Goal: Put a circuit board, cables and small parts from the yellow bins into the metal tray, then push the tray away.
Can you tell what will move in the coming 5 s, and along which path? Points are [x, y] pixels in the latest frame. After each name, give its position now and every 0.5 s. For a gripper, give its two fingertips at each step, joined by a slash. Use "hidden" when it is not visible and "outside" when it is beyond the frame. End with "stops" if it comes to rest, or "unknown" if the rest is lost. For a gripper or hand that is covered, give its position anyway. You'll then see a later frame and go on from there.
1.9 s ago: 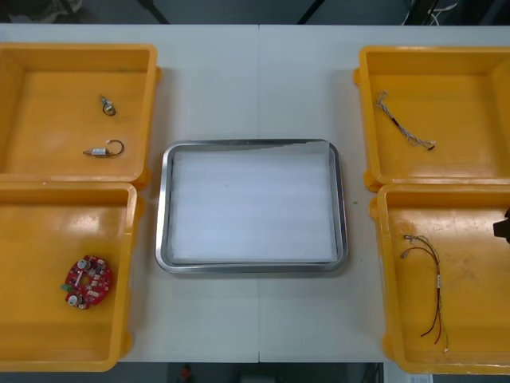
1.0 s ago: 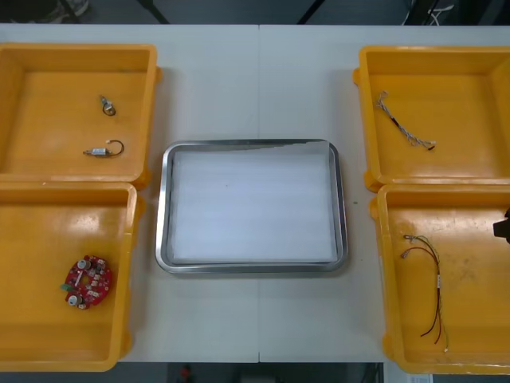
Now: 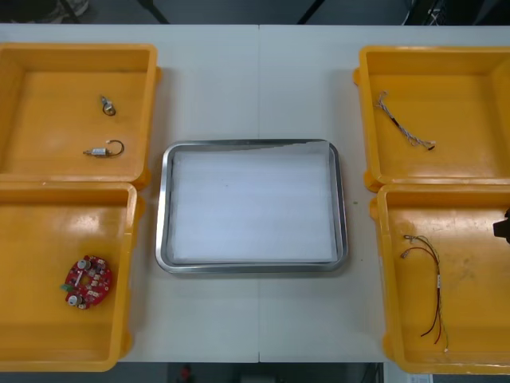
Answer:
robot's left gripper: outside outside outside outside [11, 214]/outside [46, 230]/[18, 229] [74, 244]/[48, 243] [86, 258]/[61, 257] [97, 258]/[72, 257] [96, 261]/[72, 260] [87, 264]/[80, 264]
robot's right gripper: [495, 231]/outside [495, 231]/outside [495, 231]/outside [497, 230]/outside [499, 223]/outside [476, 263]/outside [456, 281]/[488, 281] [437, 274]/[466, 274] [430, 279]/[457, 281] [422, 285]/[448, 287] [427, 289]/[444, 290]

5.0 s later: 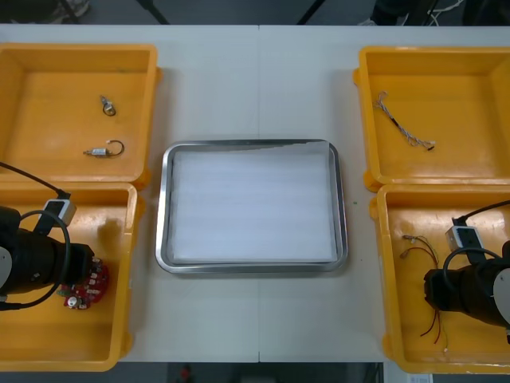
red round circuit board: [86, 283] [79, 288] [68, 263] [87, 237] [143, 238] [188, 242] [199, 238] stops
red, black and yellow cable: [433, 282] [433, 282] [468, 280] [475, 223] [484, 213] [486, 203] [477, 214] [487, 208] [487, 207] [430, 206] [374, 205]
robot's left gripper: [87, 264]/[80, 264] [82, 268]/[74, 268] [71, 243]/[63, 243] [93, 216]/[84, 214] [147, 216]/[138, 214] [191, 222]/[183, 221] [199, 220]/[192, 220] [202, 220]/[191, 219] [210, 217]/[185, 216] [174, 187]/[146, 188] [128, 156]/[100, 158]
robot's right gripper: [427, 289]/[444, 290] [436, 287]/[437, 287] [475, 282]/[476, 282] [485, 225]/[486, 225] [496, 215]/[497, 215] [498, 205]/[499, 204] [490, 213]/[490, 213] [499, 210]/[500, 210] [501, 209]/[501, 209] [462, 197]/[462, 197] [379, 195]/[379, 194]

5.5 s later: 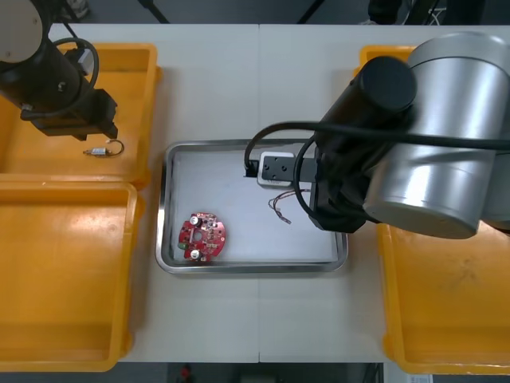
red, black and yellow cable: [317, 203] [294, 215] [280, 229] [279, 229] [279, 225] stops
small silver part with hooked wire: [104, 150] [104, 150] [104, 150] [103, 149] [102, 148] [103, 144] [106, 129] [120, 122] [155, 138] [182, 161] [188, 171]
robot's left gripper: [115, 136]/[89, 138] [103, 132]/[77, 133] [96, 125]/[71, 135] [115, 135]/[94, 148] [114, 143]/[95, 158] [110, 144]/[104, 149] [113, 129]/[106, 133] [122, 124]/[114, 127] [162, 139]/[153, 141] [195, 160]/[187, 160] [200, 173]/[193, 173]
robot's right gripper: [320, 194]/[320, 194] [295, 206]/[295, 205] [276, 224]/[276, 223] [277, 228]/[279, 213] [286, 236]/[288, 210] [309, 215]/[313, 186] [319, 149]/[332, 120] [407, 83]/[434, 61] [438, 90]/[467, 76] [438, 100]/[464, 89] [428, 108]/[450, 95]

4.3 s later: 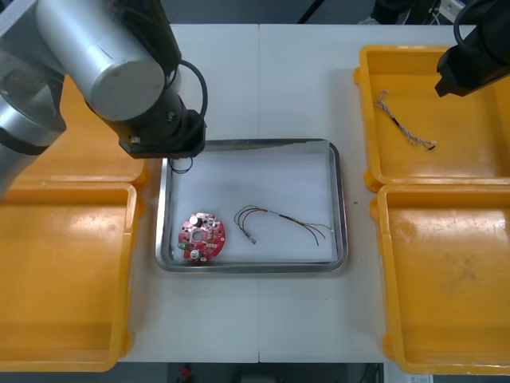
grey twisted cable: [401, 124] [401, 124] [401, 124] [401, 124] [401, 124] [401, 125] [401, 125] [402, 125] [416, 116] [434, 104] [396, 88]
small silver part with hooked wire: [179, 157] [186, 167] [192, 177] [198, 187] stops
robot's left gripper: [183, 154]/[174, 155] [199, 169]/[191, 169] [199, 179]/[192, 179] [211, 182]/[187, 182] [200, 167]/[173, 168] [166, 139]/[139, 137] [148, 116]/[121, 120] [131, 104]/[106, 107] [122, 95]/[98, 100] [120, 95]/[98, 99] [130, 100]/[108, 102]
robot's right gripper: [439, 93]/[467, 80] [433, 100]/[457, 86] [418, 114]/[439, 102] [402, 117]/[422, 106] [397, 135]/[416, 125] [392, 137]/[411, 126] [389, 136]/[407, 125] [394, 134]/[403, 128] [409, 129]/[409, 128] [435, 106]/[435, 106] [414, 78]/[415, 78]

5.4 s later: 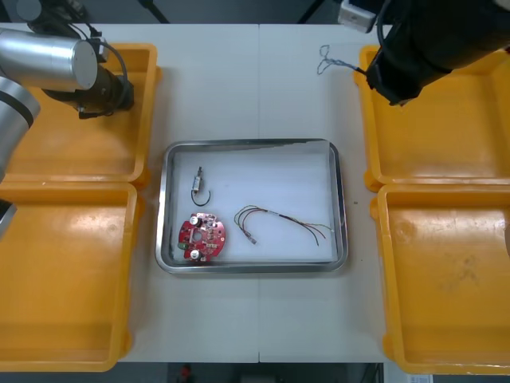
grey twisted cable: [365, 75] [337, 106] [309, 136] [280, 167] [279, 171] [278, 175] stops
small silver part with looped wire: [108, 106] [102, 103] [96, 99] [91, 96] [88, 98] [85, 101] [88, 106] [120, 123] [153, 143] [187, 166] [214, 185]
robot's left gripper: [131, 103]/[109, 105] [123, 102]/[117, 102] [117, 102]/[111, 103] [104, 96]/[97, 96] [97, 98]/[89, 98] [98, 103]/[90, 102] [99, 105]/[91, 103] [126, 108]/[117, 108] [176, 154]/[168, 153] [216, 178]/[209, 177] [224, 186]/[218, 185]
robot's right gripper: [369, 83]/[369, 83] [318, 136]/[318, 135] [279, 154]/[279, 154] [287, 167]/[287, 167] [286, 179]/[286, 179] [282, 190]/[282, 166] [297, 200]/[298, 175] [302, 151]/[320, 132] [355, 133]/[380, 123] [438, 146]/[467, 145] [491, 172]/outside

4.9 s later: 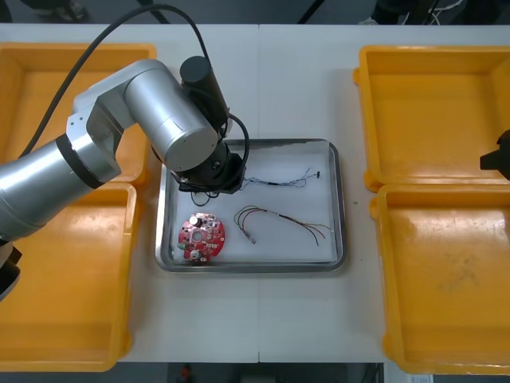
robot's left gripper: [225, 186]/[218, 185] [228, 188]/[212, 185] [227, 189]/[203, 185] [182, 155]/[154, 154] [98, 132]/[68, 132] [19, 157]/outside outside outside [2, 198]/outside [2, 201]/outside [3, 202]/outside
robot's right gripper: [482, 166]/outside [508, 196]/outside outside outside [454, 197]/[482, 191] [368, 208]/[389, 188] [302, 233]/[311, 204] [258, 265]/[263, 237] [262, 283]/[264, 256] [251, 281]/[253, 254] [253, 273]/[253, 265]

